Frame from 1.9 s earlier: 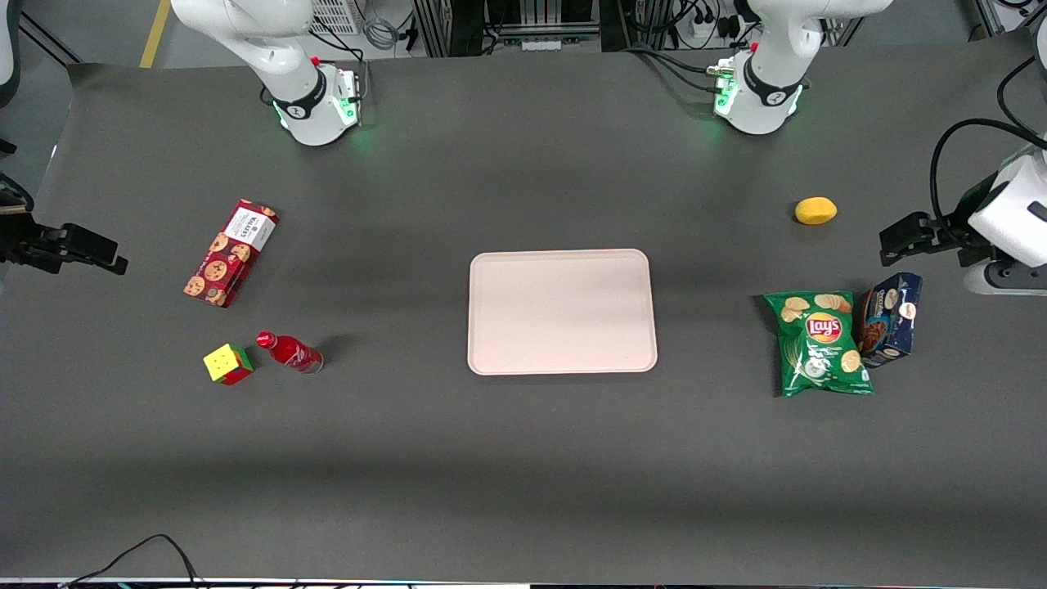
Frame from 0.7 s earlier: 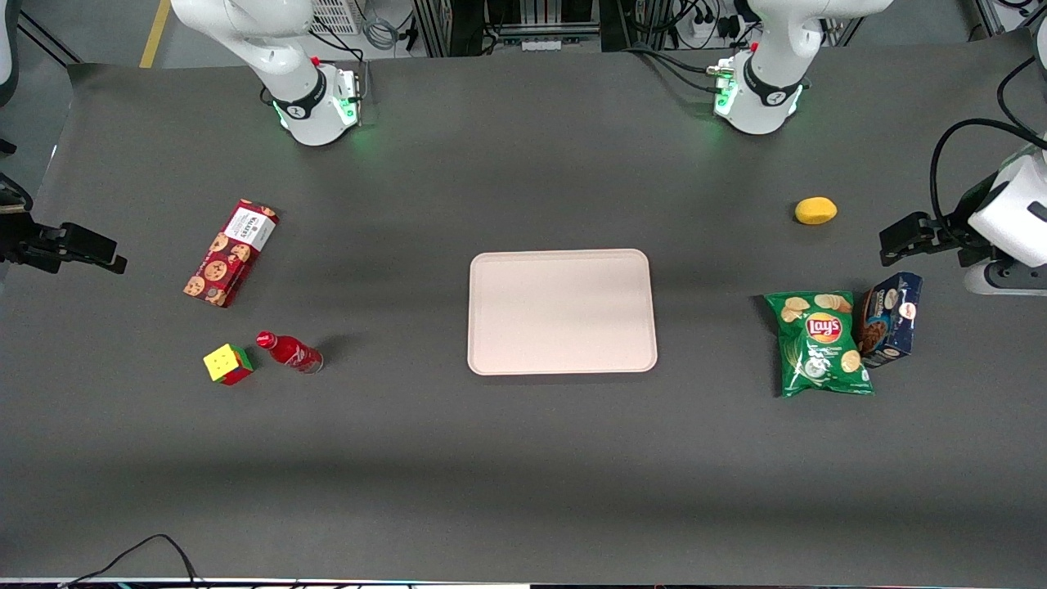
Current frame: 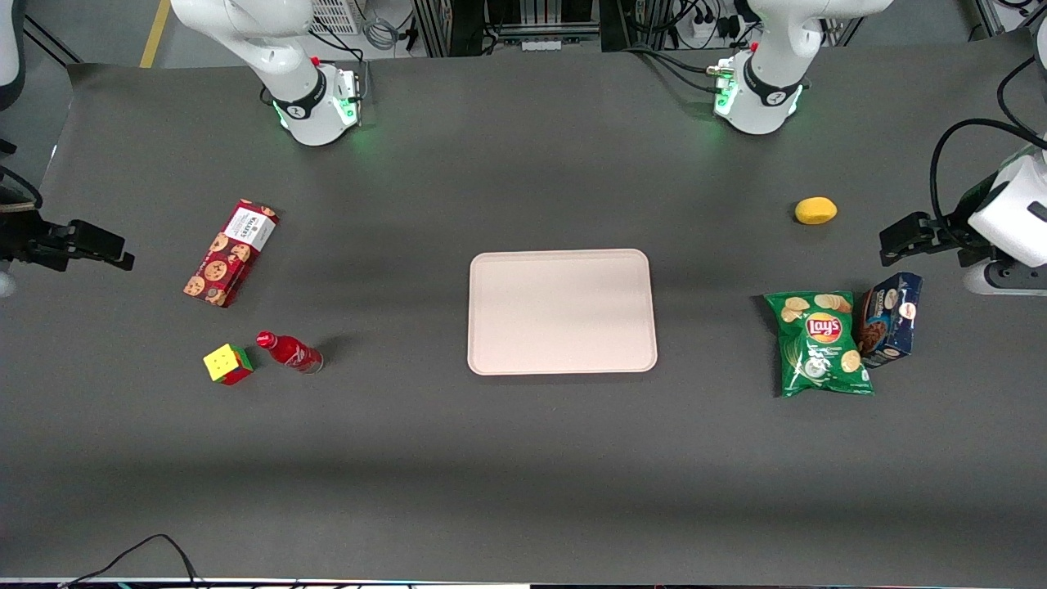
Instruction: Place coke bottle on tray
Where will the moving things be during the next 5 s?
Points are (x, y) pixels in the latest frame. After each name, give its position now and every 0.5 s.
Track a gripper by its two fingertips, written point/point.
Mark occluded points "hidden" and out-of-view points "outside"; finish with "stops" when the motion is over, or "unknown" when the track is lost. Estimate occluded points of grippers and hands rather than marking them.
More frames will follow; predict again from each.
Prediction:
red coke bottle: (290, 352) (290, 352) (290, 352) (290, 352) (290, 352) (290, 352) (290, 352) (293, 352) (285, 338) (257, 309) (270, 286)
gripper: (71, 266)/(131, 265) (132, 259)/(192, 251) (179, 300)/(232, 293) (214, 322)/(263, 316) (229, 341)/(276, 335) (241, 349)/(288, 342) (249, 350)/(289, 344) (259, 350)/(284, 347) (274, 348)/(290, 346) (234, 323)/(253, 318) (210, 287)/(230, 281)

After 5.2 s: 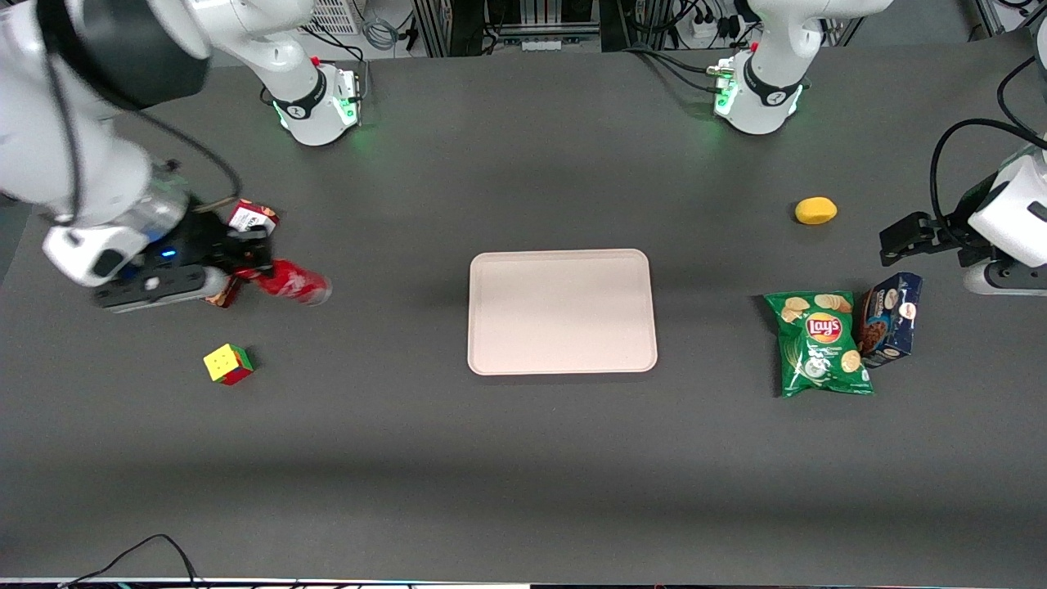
red coke bottle: (286, 280) (437, 243) (486, 285) (486, 296) stops
gripper: (250, 277)/(271, 273) (423, 222)/(443, 220) (464, 280)/(482, 279) (471, 298)/(489, 298) (473, 307)/(490, 307) (473, 308)/(490, 308) (469, 308)/(494, 308) (457, 307)/(505, 307) (432, 295)/(486, 292) (305, 233)/(370, 226) (175, 253)/(237, 257)

